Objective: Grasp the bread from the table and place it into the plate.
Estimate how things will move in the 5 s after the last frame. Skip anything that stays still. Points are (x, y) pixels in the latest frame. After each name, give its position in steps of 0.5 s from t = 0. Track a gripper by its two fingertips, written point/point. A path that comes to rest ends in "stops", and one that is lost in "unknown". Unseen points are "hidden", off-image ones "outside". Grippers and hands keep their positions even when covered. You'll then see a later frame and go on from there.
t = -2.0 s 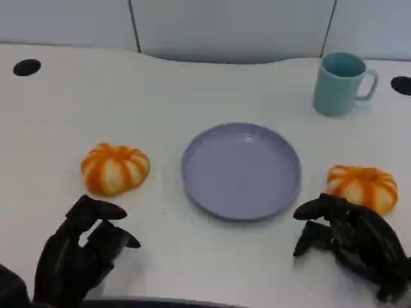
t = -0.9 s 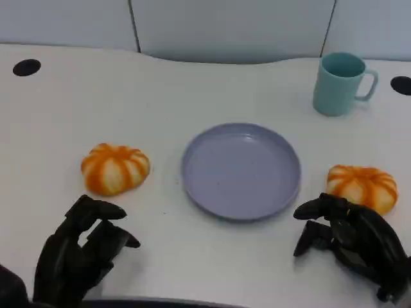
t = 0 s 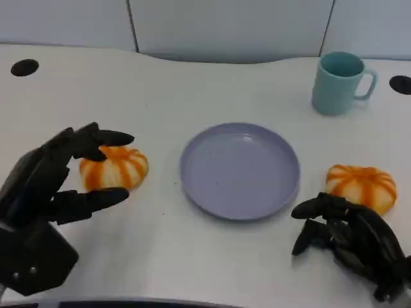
orange striped bread roll: (115, 169) (115, 169) (115, 169) (115, 169) (115, 169) (113, 170) (112, 165) (116, 155) (127, 127) (170, 121) (221, 122)
left gripper: (127, 193)/(132, 139) (118, 192)/(129, 115) (116, 191)/(129, 114) (120, 199)/(129, 132) (122, 203)/(127, 148) (114, 197)/(123, 155) (109, 188)/(121, 154) (114, 178)/(122, 146) (124, 151)/(131, 119) (163, 145)/(174, 114) (210, 147)/(225, 116)

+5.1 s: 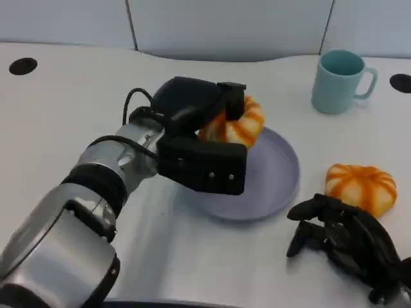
orange striped bread roll: (231, 123) (240, 135) (253, 163) (264, 194) (261, 195) stops
left gripper: (220, 147)/(235, 117) (229, 159)/(244, 131) (230, 176)/(249, 142) (226, 180)/(246, 142) (219, 163)/(236, 120) (207, 142)/(216, 94) (178, 151)/(186, 111) (148, 196)/(140, 164) (146, 235)/(131, 205) (139, 250)/(118, 218) (139, 245)/(118, 214)

